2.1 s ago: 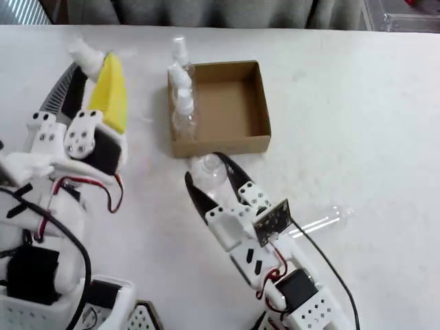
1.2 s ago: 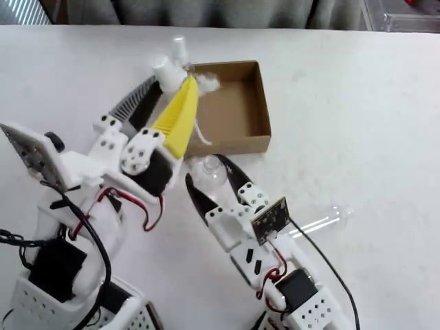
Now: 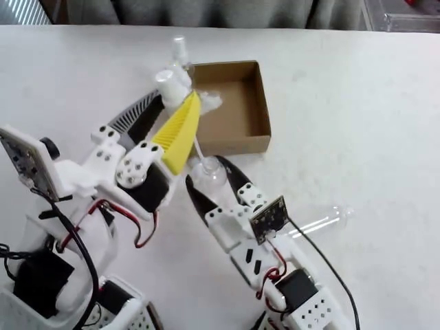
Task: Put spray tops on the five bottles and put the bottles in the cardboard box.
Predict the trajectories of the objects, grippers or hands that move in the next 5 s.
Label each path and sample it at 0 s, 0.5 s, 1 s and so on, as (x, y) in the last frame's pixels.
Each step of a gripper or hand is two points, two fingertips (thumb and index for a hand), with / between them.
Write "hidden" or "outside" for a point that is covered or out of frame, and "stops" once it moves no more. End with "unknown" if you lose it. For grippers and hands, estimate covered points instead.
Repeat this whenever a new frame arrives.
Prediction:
white spray top: (175, 96) (189, 111) (201, 139) (203, 151) (205, 151) (208, 156) (208, 159) (212, 161) stops
left gripper: (161, 90)/(195, 90) (177, 107)/(207, 109) (191, 137)/(218, 142) (194, 147)/(219, 154) (195, 146)/(221, 153) (197, 147)/(236, 161) (193, 148)/(233, 168) (154, 152)/(197, 167) (146, 142)/(151, 144) (174, 158)/(178, 161) (201, 174)/(204, 177)

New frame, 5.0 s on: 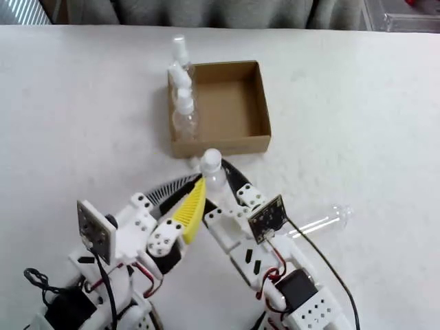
white spray top: (211, 161) (216, 151) (222, 151) (247, 140) (251, 123) (249, 117) (246, 114) (247, 105) (262, 71) (256, 43) (251, 40)
clear plastic bottle: (210, 179) (215, 177) (219, 176) (239, 159) (240, 141) (239, 135) (238, 131) (239, 122) (252, 90) (249, 63) (245, 62)
left gripper: (201, 174)/(204, 177) (216, 166)/(219, 168) (203, 176)/(207, 179) (198, 194)/(201, 197) (212, 193)/(215, 195) (210, 186)/(213, 189) (205, 179)/(208, 181) (187, 172)/(191, 174) (123, 172)/(127, 172) (110, 175)/(114, 176) (110, 175)/(114, 176)
right gripper: (188, 177)/(220, 159) (192, 174)/(224, 156) (196, 171)/(230, 155) (218, 153)/(256, 144) (219, 134)/(261, 128) (217, 127)/(260, 121) (216, 123)/(257, 117) (218, 114)/(257, 108) (236, 83)/(269, 79) (234, 58)/(264, 55) (230, 56)/(259, 53)
human hand: outside outside outside outside outside outside outside outside outside (293, 327)/(285, 287) (290, 304)/(284, 273)

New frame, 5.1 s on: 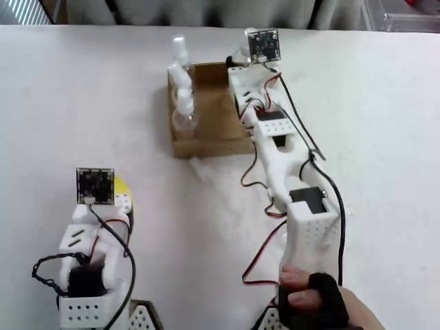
clear plastic bottle: (244, 63) (247, 65) (247, 67) (247, 69) (247, 71) (247, 75) hidden hidden hidden hidden hidden
right gripper: (229, 57)/(258, 54) (233, 58)/(262, 56) (233, 59)/(262, 56) (234, 60)/(262, 57) (234, 61)/(263, 58) (234, 63)/(263, 60) (234, 67)/(265, 63) (232, 70)/(270, 62) (230, 73)/(276, 62) (231, 61)/(277, 50) (233, 52)/(281, 42)
human hand: (289, 298)/(283, 270) (287, 283)/(281, 261) (286, 282)/(280, 271) (285, 281)/(279, 281) (286, 277)/(278, 288) (291, 264)/(275, 295) (285, 266)/(269, 298) (279, 265)/(266, 298) (272, 265)/(262, 298) (280, 267)/(265, 295) (297, 277)/(274, 300)

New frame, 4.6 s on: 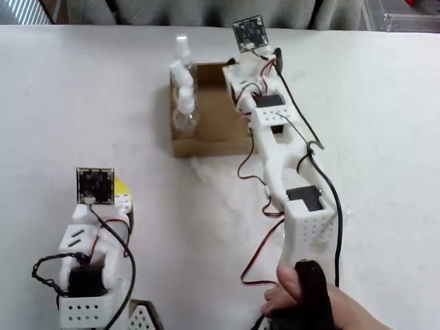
clear plastic bottle: (315, 224) (315, 224) (315, 224) (315, 224) (315, 224) (315, 224) (315, 224) (315, 224) (315, 224) (314, 228) (308, 237)
left gripper: (110, 175)/(114, 175) (110, 175)/(114, 175) (110, 175)/(114, 175) (110, 177)/(115, 177) (111, 177)/(115, 177) (111, 177)/(115, 177) (111, 178)/(115, 178) (112, 182)/(117, 182) (120, 191)/(125, 191) stops
right gripper: (232, 58)/(278, 48) (234, 50)/(281, 41) (239, 41)/(292, 32) (257, 73)/(312, 61) (305, 137)/(353, 133) (336, 200)/(375, 208) (334, 212)/(371, 224) (325, 201)/(363, 215) (321, 208)/(353, 226) (318, 214)/(343, 234) (312, 218)/(332, 235)
human hand: (282, 267)/(266, 294) (301, 279)/(276, 302) outside outside outside outside outside outside outside outside outside

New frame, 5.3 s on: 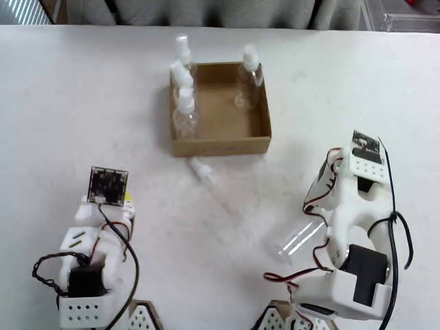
clear plastic bottle: (305, 232) (343, 210) (349, 206) (354, 202) (358, 200) stops
right gripper: (311, 212)/(329, 228) (340, 190)/(362, 199) (345, 185)/(368, 195) (350, 180)/(374, 191) (353, 180)/(378, 192) (350, 186)/(377, 197) (346, 187)/(375, 197) (344, 187)/(373, 197) (345, 188)/(370, 196) stops

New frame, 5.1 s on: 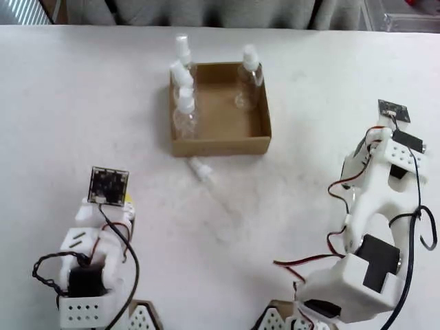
left gripper: (120, 192)/(126, 193) (120, 192)/(126, 193) (120, 192)/(126, 193) (120, 192)/(126, 193) (116, 188)/(122, 188) (119, 181)/(125, 182) (156, 178)/(171, 182) (186, 171)/(208, 174) (190, 172)/(211, 166) (190, 174)/(208, 169) (190, 176)/(203, 178)
right gripper: (346, 187)/(370, 195) (345, 186)/(370, 195) (346, 189)/(368, 196) (344, 184)/(366, 192) (335, 201)/(359, 209) (326, 214)/(349, 220) (326, 213)/(349, 219) (325, 213)/(348, 219) stops

